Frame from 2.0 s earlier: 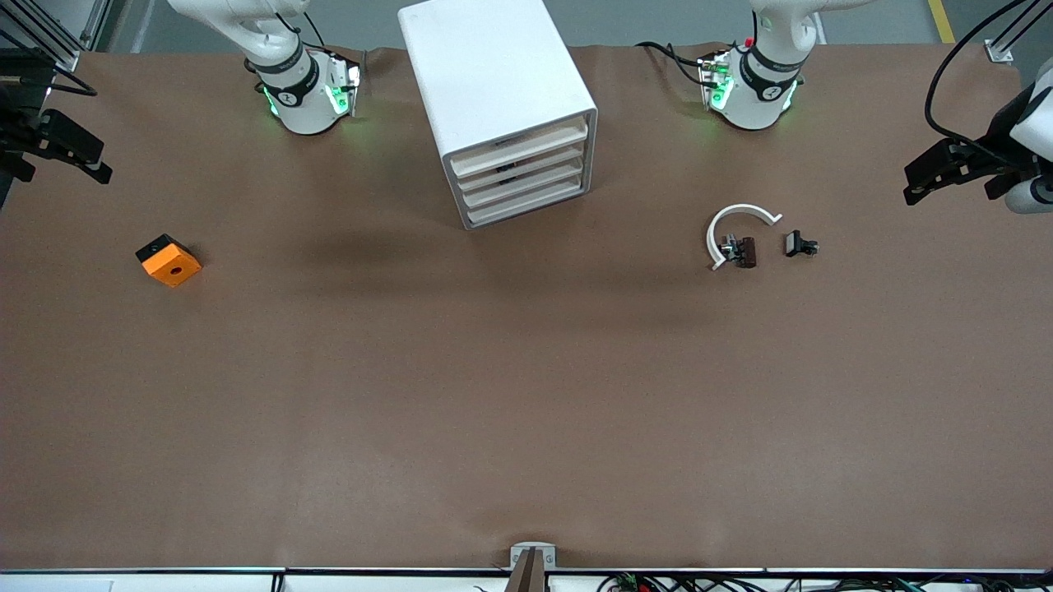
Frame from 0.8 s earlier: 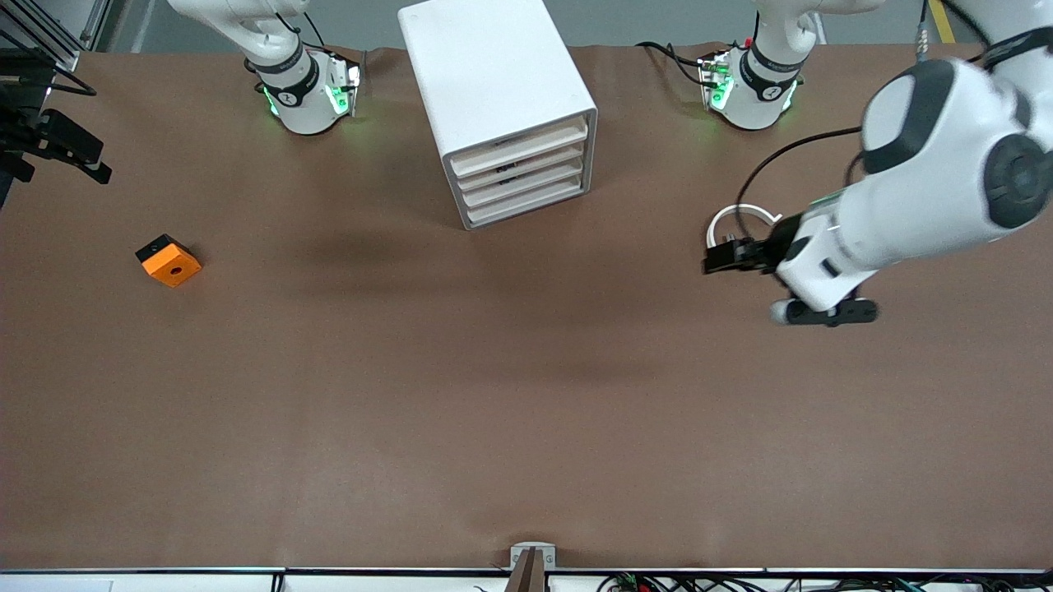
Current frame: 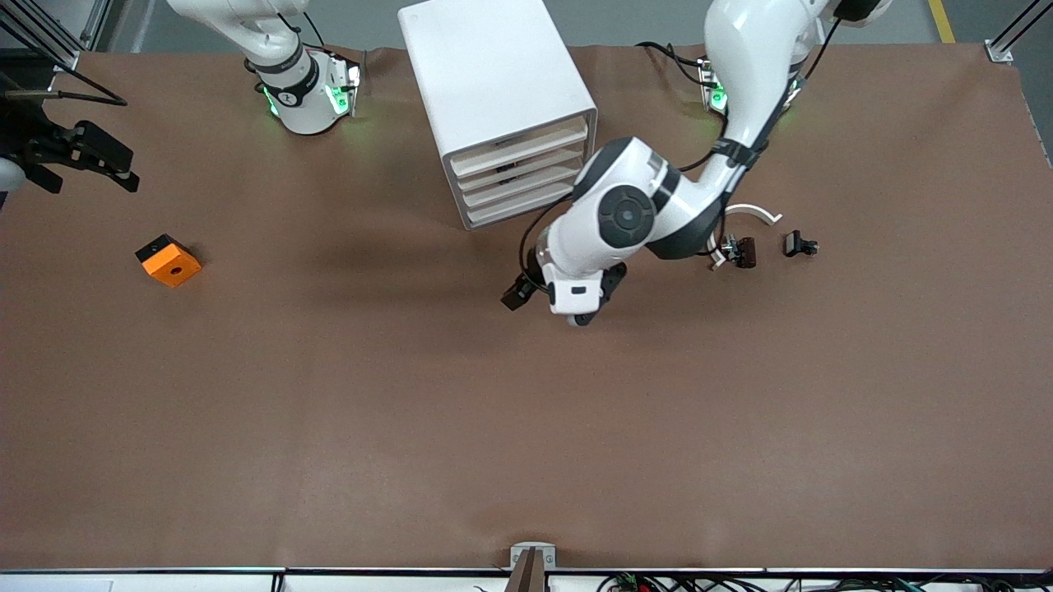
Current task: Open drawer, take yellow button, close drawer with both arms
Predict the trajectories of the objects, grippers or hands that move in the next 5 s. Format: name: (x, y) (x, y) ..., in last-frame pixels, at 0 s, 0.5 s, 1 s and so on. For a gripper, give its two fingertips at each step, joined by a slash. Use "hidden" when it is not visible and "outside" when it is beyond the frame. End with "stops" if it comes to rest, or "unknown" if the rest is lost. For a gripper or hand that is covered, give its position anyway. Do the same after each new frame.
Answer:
white top drawer: (515, 138) (515, 138) (515, 138) (515, 138) (515, 138) (515, 138) (515, 138) (515, 138) (515, 138) (517, 143) (523, 159)
robot's left gripper: (511, 297)/(541, 261) (501, 281)/(510, 235) (519, 232)/(519, 186) (537, 214)/(537, 170) (535, 204)/(531, 162) (527, 186)/(524, 155) (522, 178)/(520, 151) (514, 165)/(512, 147) (511, 158)/(510, 146) (512, 160)/(511, 154) (523, 186)/(522, 181)
robot's right gripper: (63, 187)/(134, 186) (65, 191)/(136, 190) (80, 201)/(152, 198) (135, 211)/(203, 207) (220, 234)/(280, 234) (259, 268)/(313, 273) (268, 270)/(321, 275) (280, 270)/(333, 275) (294, 265)/(346, 273) (323, 251)/(373, 267) (365, 225)/(408, 255)

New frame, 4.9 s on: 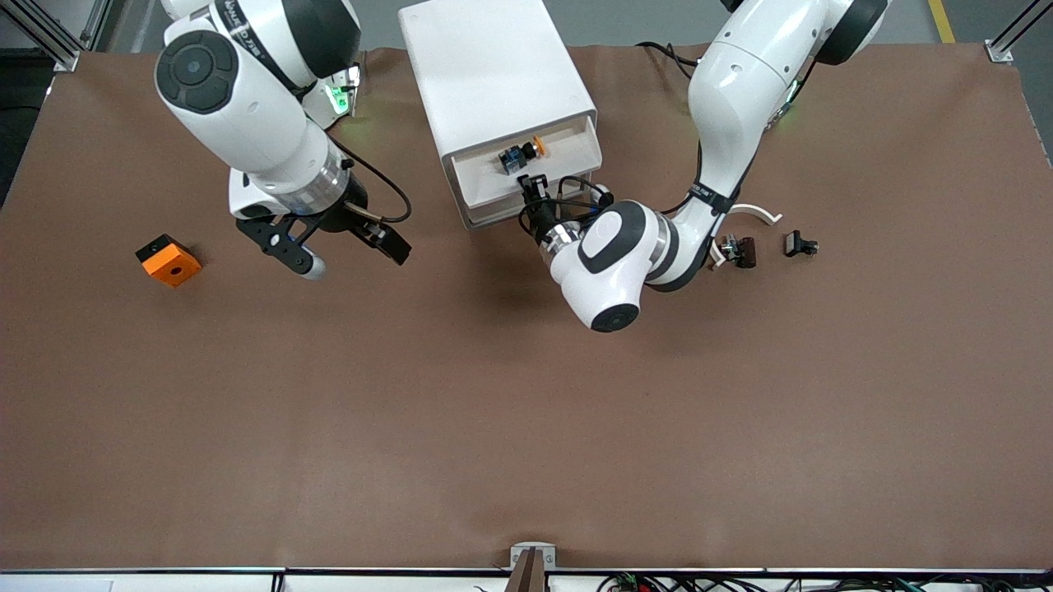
yellow-capped button with dark blue body: (522, 155) (522, 165) (523, 174) (528, 183) (530, 186) (530, 186) (530, 186) (530, 186) (531, 188) (526, 190) (435, 182)
robot's left gripper: (522, 183)/(521, 177) (519, 200)/(518, 192) (520, 218)/(518, 207) (523, 227)/(521, 215) (535, 257)/(530, 223) (578, 289)/(572, 238) (626, 308)/(629, 252) (636, 312)/(655, 260) (654, 313)/(688, 269) (653, 310)/(701, 281) (601, 303)/(652, 287)
robot's right gripper: (359, 229)/(402, 258) (425, 186)/(460, 224) (443, 172)/(469, 216) (464, 164)/(489, 207) (491, 166)/(516, 208) (508, 155)/(533, 195) (513, 157)/(538, 197) (508, 168)/(531, 208) (518, 188)/(527, 204) (517, 194)/(525, 209) (477, 183)/(489, 197)

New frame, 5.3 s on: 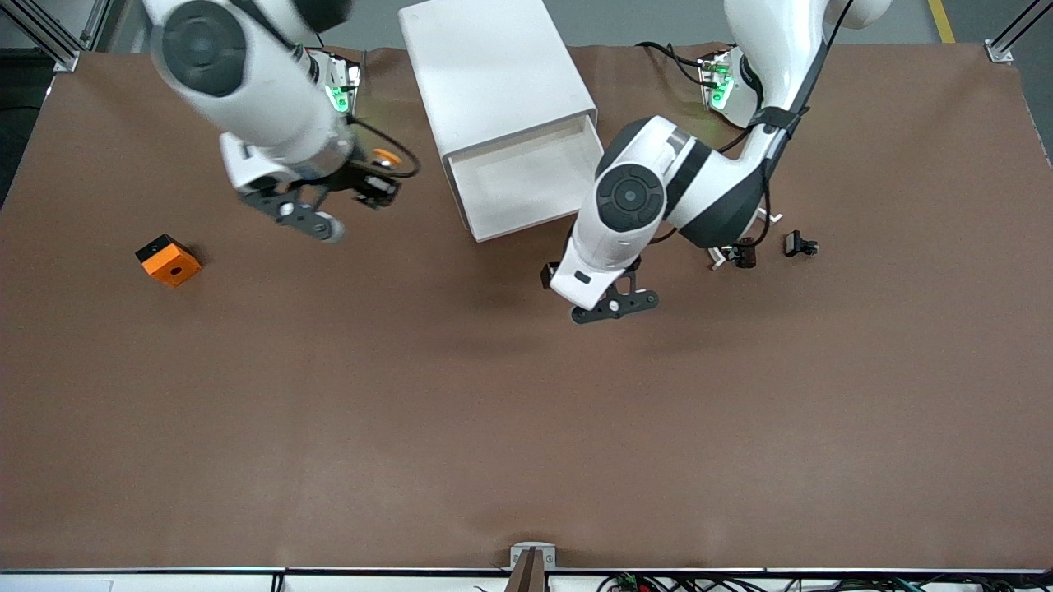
white top drawer: (530, 176) (528, 174) (524, 162) (520, 151) (519, 147) (515, 138) stops
yellow-capped button with dark blue body: (380, 178) (265, 223) (228, 255) (198, 284) (193, 292) (218, 294) stops
robot's left gripper: (566, 290)/(616, 278) (541, 230)/(588, 223) (530, 198)/(577, 194) (517, 185)/(563, 181) (514, 179)/(560, 176) (511, 171)/(556, 168) (508, 167)/(553, 163) (507, 176)/(552, 171) (570, 252)/(619, 240) (663, 318)/(713, 299) (744, 335)/(802, 319)
robot's right gripper: (399, 184)/(417, 194) (256, 239)/(275, 241) (201, 279)/(219, 279) (192, 297)/(208, 296) (187, 303)/(202, 303) (212, 305)/(227, 305) (208, 306)/(231, 305) (188, 307)/(231, 305) (208, 283)/(254, 287) (175, 231)/(230, 236) (95, 198)/(160, 204)

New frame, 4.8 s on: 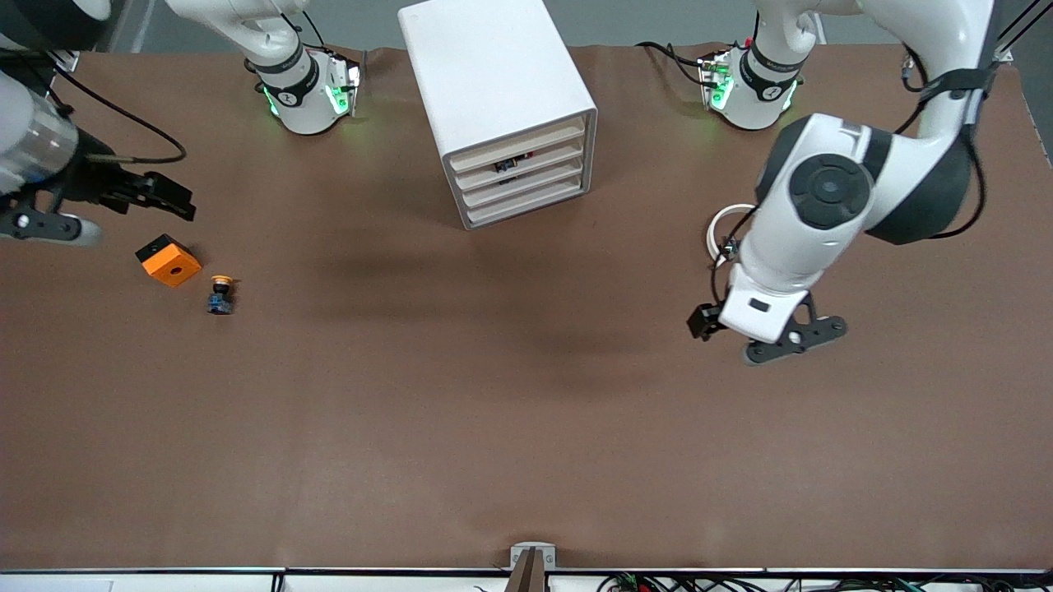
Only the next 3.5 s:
robot's left gripper: (707, 335)/(761, 318) (776, 316)/(836, 299) (826, 273)/(896, 262) (869, 196)/(942, 195) (894, 169)/(967, 165) (864, 171)/(937, 170) (864, 168)/(937, 168) (891, 173)/(964, 171)
robot's right gripper: (128, 207)/(189, 213) (60, 198)/(127, 202) (43, 194)/(113, 199) stops

